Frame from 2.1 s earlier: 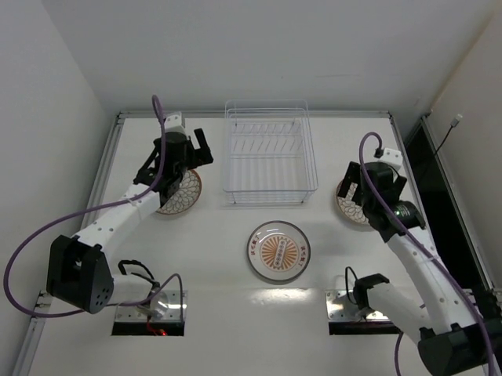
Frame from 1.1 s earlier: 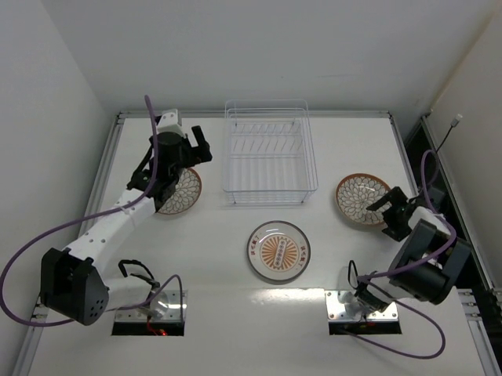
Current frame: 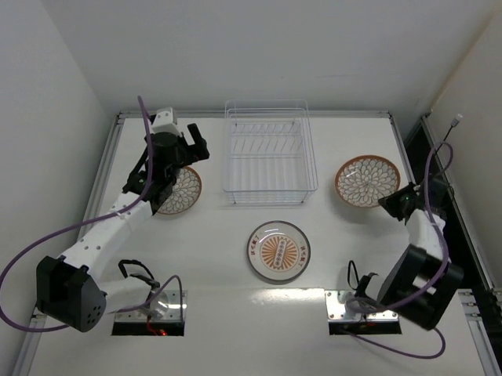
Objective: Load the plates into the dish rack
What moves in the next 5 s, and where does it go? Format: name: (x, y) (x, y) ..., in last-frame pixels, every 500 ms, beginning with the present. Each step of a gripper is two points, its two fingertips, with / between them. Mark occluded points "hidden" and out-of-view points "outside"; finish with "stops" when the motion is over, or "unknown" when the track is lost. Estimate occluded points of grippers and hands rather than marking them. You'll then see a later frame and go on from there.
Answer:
brown-rimmed floral plate: (367, 181) (333, 142) (311, 118) (306, 113) (307, 108) (304, 107) (291, 112) (292, 114) (295, 112) (300, 115) (300, 118)
robot's right gripper: (380, 199)/(380, 199) (372, 139)/(372, 139) (325, 121)/(326, 121) (323, 113)/(323, 113) (316, 112)/(316, 112) (310, 108)/(310, 108) (298, 110)/(298, 110) (298, 111)/(298, 111) (299, 111)/(299, 111) (305, 110)/(306, 110) (304, 115)/(304, 115)

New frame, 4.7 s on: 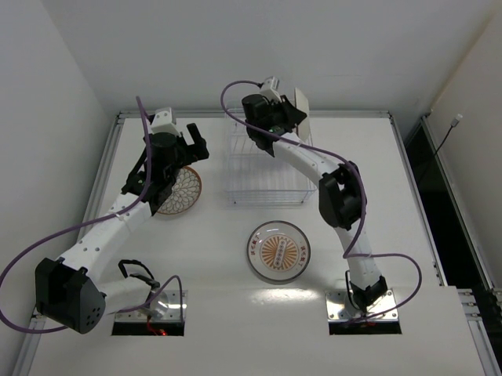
brown-rimmed floral plate: (302, 116) (300, 119) (299, 122) (294, 125) (296, 124) (299, 122) (299, 121) (297, 123) (292, 126) stops
robot's right gripper: (306, 113)/(306, 113) (304, 116)/(304, 116) (302, 123)/(302, 123) (296, 130)/(303, 130) (299, 128)/(302, 128) (305, 121)/(306, 121) (305, 118)/(306, 118) (302, 124)/(303, 124) (299, 128)/(300, 128) (283, 139)/(296, 138) (285, 125)/(299, 124)

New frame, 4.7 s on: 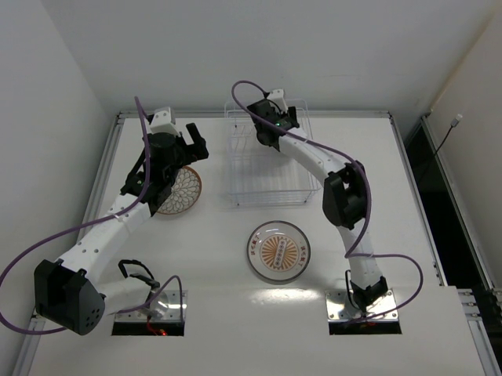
orange sunburst plate: (278, 251) (278, 251) (278, 251) (278, 251) (278, 251) (278, 251) (278, 251) (274, 249) (275, 233) (292, 185) (289, 140)
robot's right gripper: (283, 131)/(297, 130) (297, 123)/(304, 124) (296, 124)/(311, 125) (289, 120)/(308, 122) (309, 185)/(328, 188) (305, 239)/(320, 244) (298, 244)/(312, 251) (297, 248)/(299, 249) (303, 236)/(303, 236) (325, 186)/(325, 186) (298, 126)/(298, 126)

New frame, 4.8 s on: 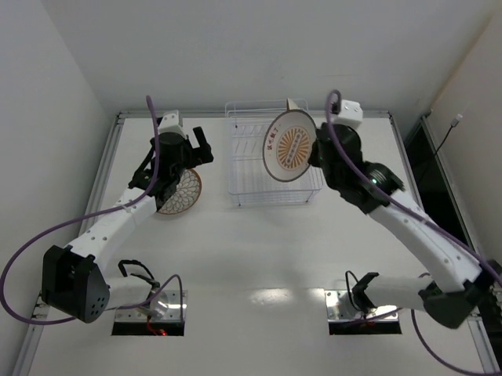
orange sunburst plate: (289, 146) (288, 132) (286, 118) (285, 120) (281, 128) stops
robot's left gripper: (184, 152)/(210, 146) (184, 152)/(210, 147) (184, 152)/(211, 147) (184, 152)/(210, 147) (183, 152)/(210, 147) (183, 152)/(210, 147) (183, 152)/(210, 147) (164, 152)/(191, 142) (117, 162)/(142, 140) (137, 156)/(166, 143) (185, 165)/(213, 166)
robot's right gripper: (315, 143)/(315, 143) (281, 112)/(281, 112) (284, 109)/(284, 109) (287, 113)/(287, 113) (281, 121)/(281, 121) (279, 125)/(290, 122) (267, 109)/(286, 104) (224, 169)/(240, 163) (189, 190)/(202, 186) (205, 186)/(222, 181) (284, 168)/(310, 164)

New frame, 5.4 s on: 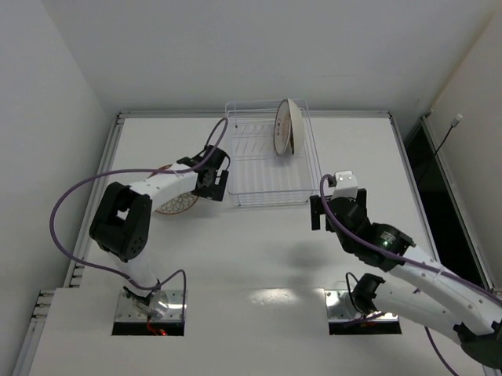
brown-rimmed floral plate: (174, 190) (172, 190) (162, 189) (174, 149) (222, 105) (261, 99) (270, 103) (265, 111) (266, 112) (268, 111) (271, 116)
robot's left gripper: (189, 193)/(214, 199) (189, 200)/(200, 203) (185, 200)/(185, 200) (203, 156)/(204, 156) (229, 87)/(229, 87) (262, 105)/(262, 105) (267, 95)/(267, 95) (265, 102)/(265, 102) (268, 105)/(268, 104) (271, 104)/(271, 104) (279, 106)/(279, 106)

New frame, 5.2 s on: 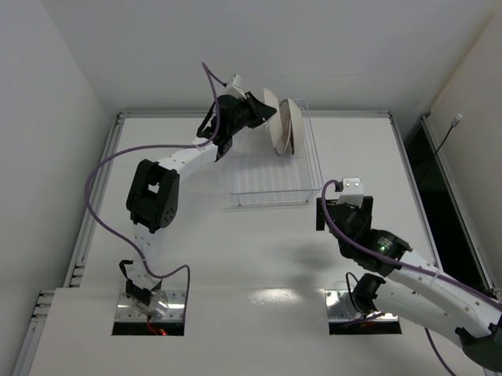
brown-rimmed floral plate: (273, 118) (274, 122) (276, 122) (273, 125) (268, 129) stops
robot's left gripper: (276, 110)/(276, 110) (275, 115)/(275, 115) (287, 106)/(289, 106) (280, 121)/(284, 120) (274, 130)/(278, 129) (271, 120)/(289, 116) (264, 119)/(284, 118) (230, 95)/(258, 99) (199, 139)/(228, 141) (190, 124)/(221, 124) (190, 123)/(222, 123)
robot's right gripper: (323, 211)/(350, 210) (322, 211)/(350, 210) (322, 211)/(349, 211) (322, 211)/(349, 211) (322, 212)/(349, 211) (321, 212)/(349, 211) (321, 212)/(348, 211) (309, 190)/(332, 190) (314, 185)/(333, 186) (314, 184)/(319, 185) (296, 187)/(319, 191)

